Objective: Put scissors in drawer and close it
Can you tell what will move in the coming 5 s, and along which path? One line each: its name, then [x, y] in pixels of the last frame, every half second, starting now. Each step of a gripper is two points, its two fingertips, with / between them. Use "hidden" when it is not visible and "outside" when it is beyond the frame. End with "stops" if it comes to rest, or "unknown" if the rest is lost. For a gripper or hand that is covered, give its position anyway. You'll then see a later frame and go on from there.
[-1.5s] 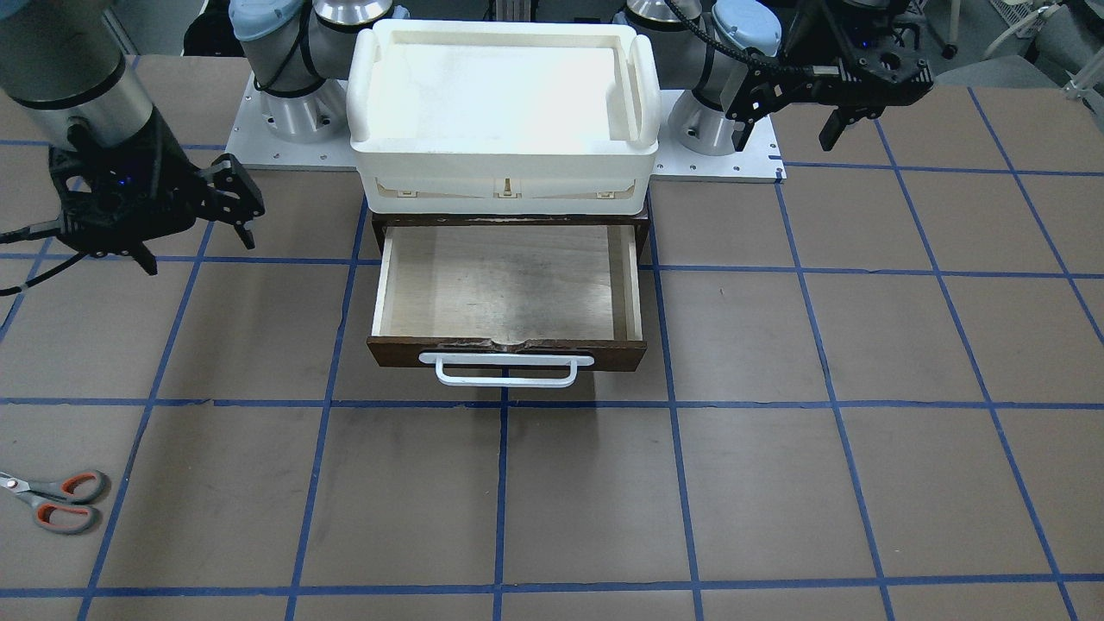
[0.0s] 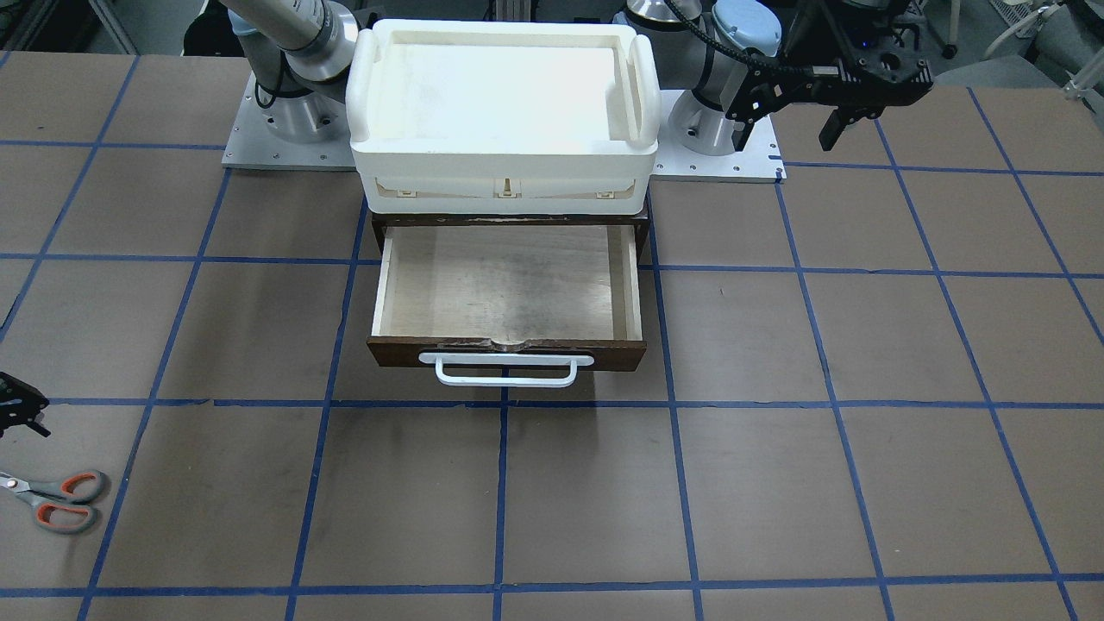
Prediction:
scissors with orange-grey handles: [41, 499] [41, 499] [41, 499] [41, 499] [41, 499] [44, 493] [55, 473] [67, 453] [103, 428] [255, 383] [407, 338]
robot's right gripper: [36, 441]/outside [39, 456]/outside [40, 468]/outside [36, 478]/outside [40, 476]/outside [32, 482]/outside [15, 484]/[3, 495] outside [55, 418]/[41, 432] [222, 379]/[214, 394] [384, 336]/[381, 349]

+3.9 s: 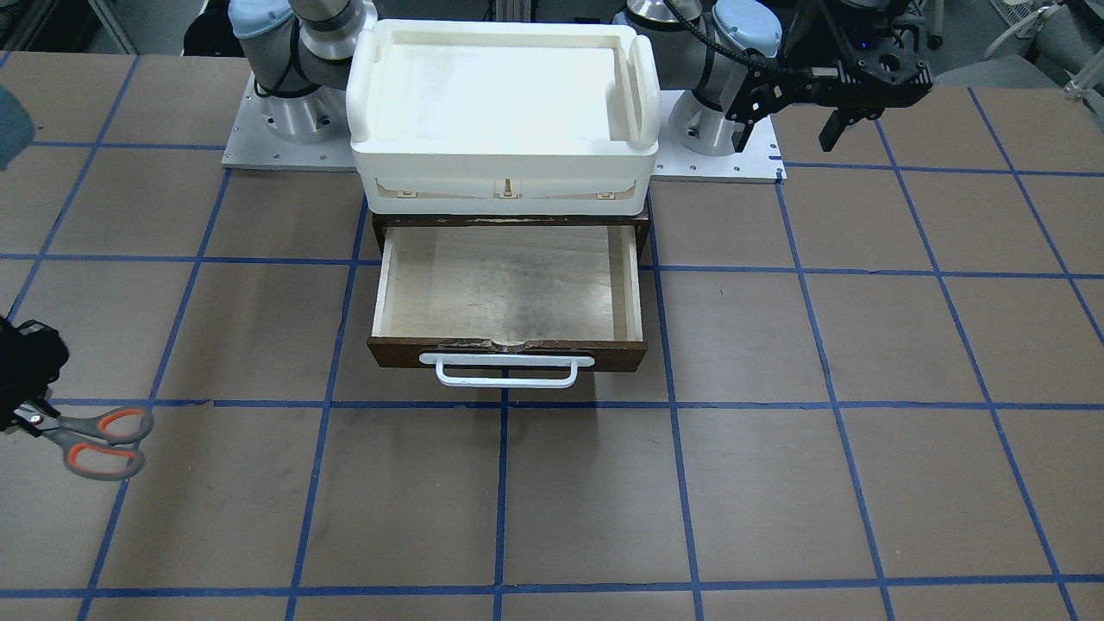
scissors with orange-grey handles: [76, 436] [228, 391] [380, 346] [467, 317] [485, 305] [502, 293] [507, 293] [507, 297] [507, 306] [507, 316] [507, 321]
robot's left gripper: [819, 145]/[739, 147] [819, 144]/[739, 146] [819, 144]/[739, 146] [819, 144]/[739, 146] [820, 145]/[740, 147] [821, 144]/[741, 147] [821, 145]/[741, 147] [822, 146]/[741, 146] [821, 147]/[740, 147] [821, 151]/[741, 153] [821, 191]/[739, 195]
robot's right gripper: [36, 425]/[21, 439] [192, 387]/[182, 401] [360, 343]/[356, 356] [447, 305]/[446, 317] [467, 294]/[467, 306] [475, 291]/[475, 302] [475, 292]/[476, 304] [477, 295]/[476, 308] [484, 273]/[483, 321] [478, 260]/[452, 320] [444, 276]/[374, 319]

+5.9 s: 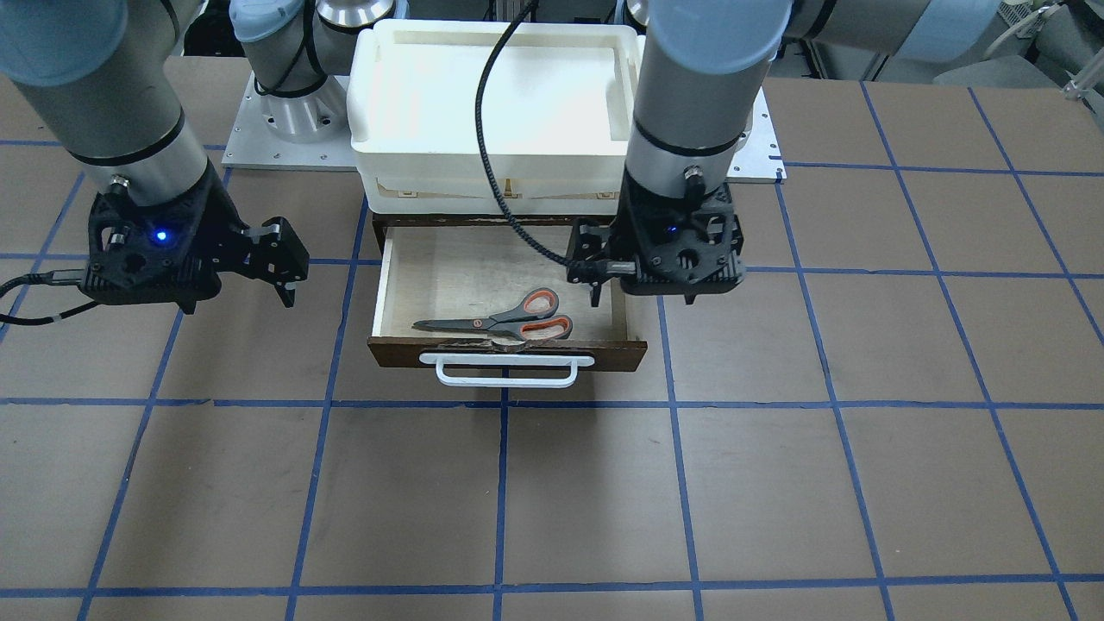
scissors with orange-grey handles: [507, 321] [507, 321] [507, 321] [507, 321] [507, 321] [508, 308] [509, 292] hidden hidden hidden hidden
wooden drawer with white handle: [507, 300] [507, 300] [507, 300] [507, 300] [507, 300] [508, 291] [509, 279] [510, 265] [511, 254] stops
robot's left gripper: [687, 296]/[601, 299] [603, 337]/[523, 344] [570, 374]/[492, 379] [556, 389]/[481, 390] [547, 415]/[474, 412] [545, 414]/[473, 412] [549, 377]/[478, 375] [553, 332]/[485, 333] [562, 285]/[496, 287] stops

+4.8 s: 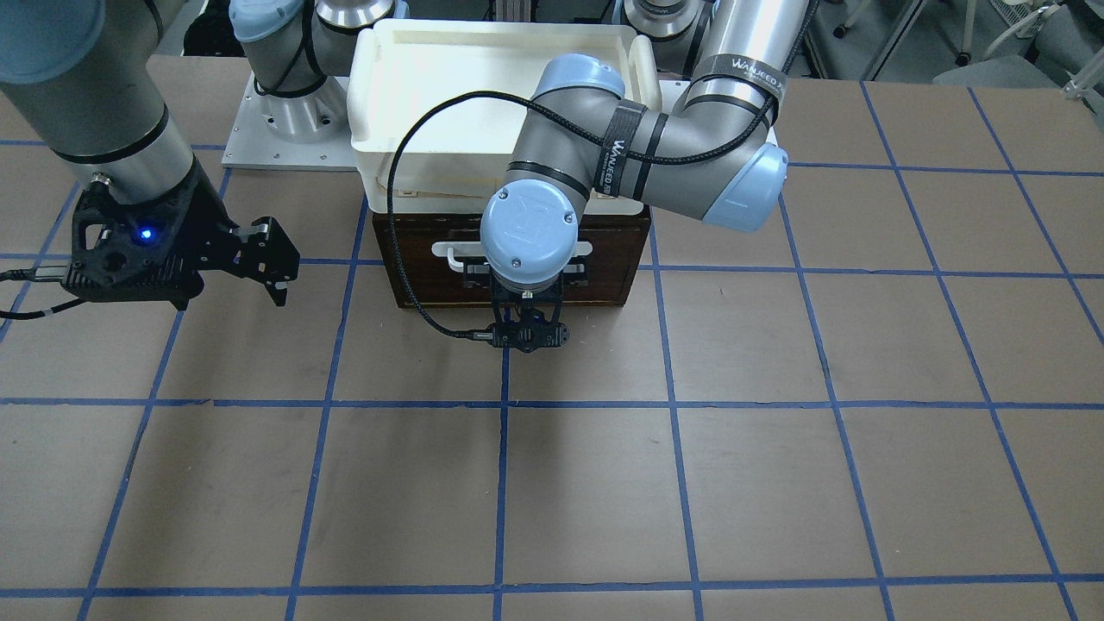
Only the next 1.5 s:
robot's left gripper: [559, 282]/[493, 284] [555, 303]/[485, 303] [632, 277]/[551, 277] [738, 212]/[654, 211]

